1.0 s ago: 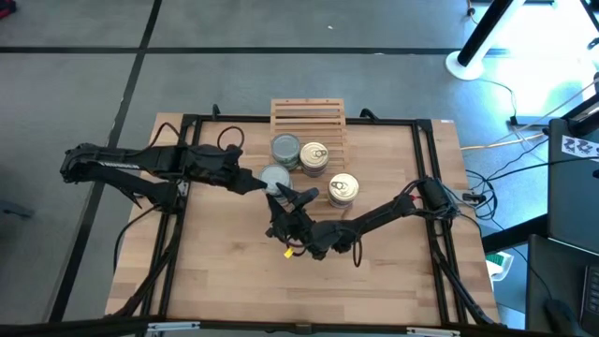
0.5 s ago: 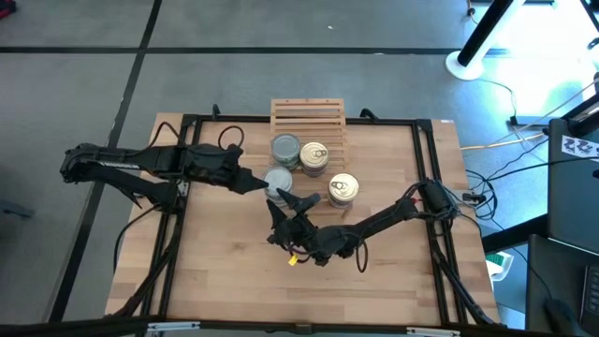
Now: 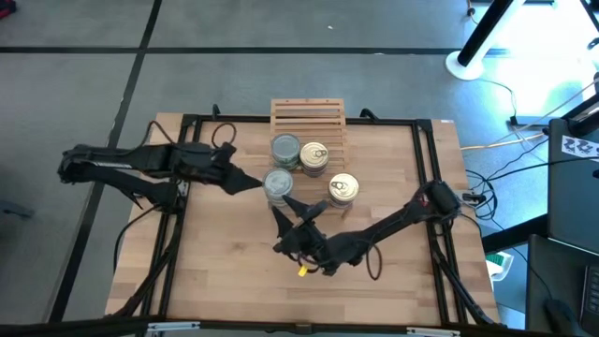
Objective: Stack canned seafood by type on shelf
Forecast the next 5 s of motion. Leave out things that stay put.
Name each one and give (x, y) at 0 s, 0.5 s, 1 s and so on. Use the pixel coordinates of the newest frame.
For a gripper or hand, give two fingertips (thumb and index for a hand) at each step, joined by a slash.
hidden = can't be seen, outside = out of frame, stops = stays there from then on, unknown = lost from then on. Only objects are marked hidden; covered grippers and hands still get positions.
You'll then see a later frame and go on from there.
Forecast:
robot's left gripper: (259, 182)/(264, 185) (237, 164)/(236, 172) (224, 153)/(222, 164) (219, 157)/(219, 158) (222, 171)/(222, 171) (228, 182)/(228, 183) (232, 188)/(232, 189) (237, 195)/(236, 195) (239, 197)/(239, 197) stops
robot's right gripper: (273, 206)/(283, 195) (300, 193)/(312, 181) (361, 144)/(377, 129) (397, 158)/(402, 141) (397, 187)/(396, 171) (388, 203)/(386, 188) (377, 201)/(377, 188) (368, 192)/(371, 180) stops

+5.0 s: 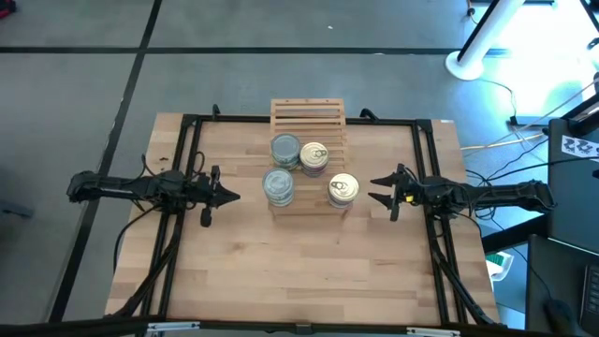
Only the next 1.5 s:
human hand: outside (558, 335)/(567, 327) (549, 323)/(560, 310) (550, 324)/(560, 312)

